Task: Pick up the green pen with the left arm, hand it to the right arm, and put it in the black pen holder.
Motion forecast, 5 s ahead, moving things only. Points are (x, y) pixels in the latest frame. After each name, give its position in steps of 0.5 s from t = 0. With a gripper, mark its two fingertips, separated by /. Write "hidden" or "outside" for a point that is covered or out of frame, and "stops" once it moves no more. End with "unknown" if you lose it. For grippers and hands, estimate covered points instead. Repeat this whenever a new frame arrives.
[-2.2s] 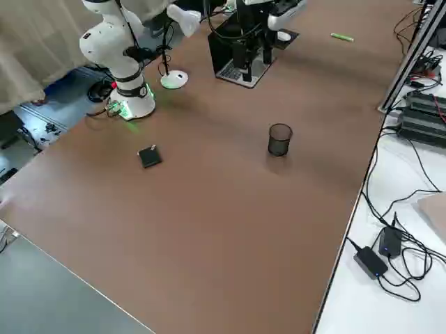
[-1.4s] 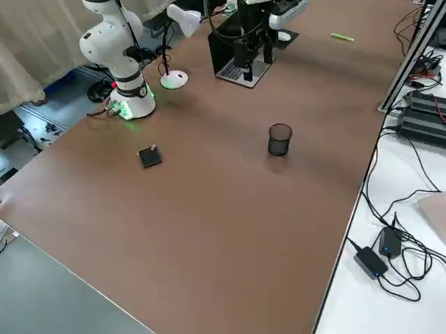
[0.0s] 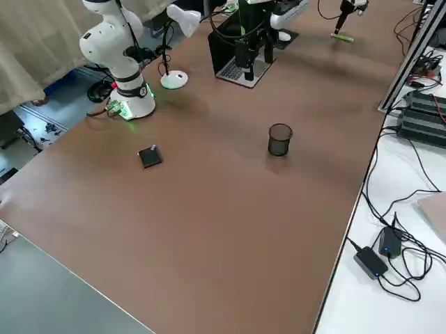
green pen: (342, 37) (342, 37) (348, 34) (356, 29) hidden hidden hidden (333, 1) (330, 1) (326, 1) hidden
left gripper: (249, 80)/(269, 63) (249, 80)/(269, 63) (249, 80)/(269, 63) (249, 80)/(269, 63) (249, 80)/(269, 63) (249, 80)/(269, 63) (250, 80)/(269, 63) (251, 80)/(270, 63) (253, 80)/(272, 63) (256, 80)/(274, 63) (274, 56)/(290, 41)
right gripper: (335, 35)/(337, 31) (333, 37)/(336, 33) (337, 35)/(339, 31) (344, 30)/(346, 26) outside outside outside (327, 3)/(329, 1) (325, 3)/(327, 1) stops

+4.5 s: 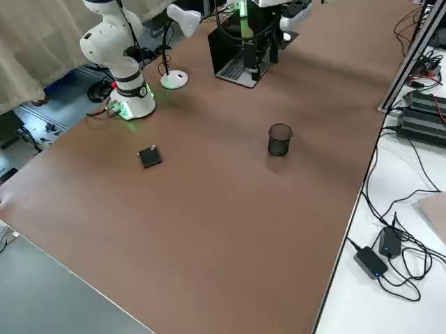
green pen: (326, 1) hidden hidden hidden hidden (323, 1) hidden hidden (325, 3) (321, 36) (317, 69)
left gripper: (256, 80)/(274, 63) (274, 56)/(290, 41) (293, 32)/(306, 20) (308, 12)/(319, 2) (312, 10)/(319, 2) (315, 7)/(319, 3) (317, 5)/(320, 3) (318, 3)/(322, 3) (323, 6)/(325, 5) (321, 38)/(325, 37) (320, 70)/(324, 69)

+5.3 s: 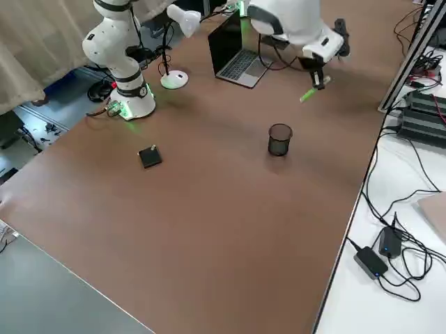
green pen: (315, 89) (304, 106) (292, 122) (283, 131) (274, 134) (279, 135) (282, 136) stops
left gripper: (319, 90)/(323, 88) (308, 106)/(313, 104) (297, 123)/(302, 120) (295, 125)/(301, 122) (300, 118)/(306, 115) (281, 85)/(290, 75) (264, 59)/(276, 42) (256, 55)/(270, 39) (249, 53)/(265, 36) (251, 54)/(267, 37) (252, 56)/(268, 38)

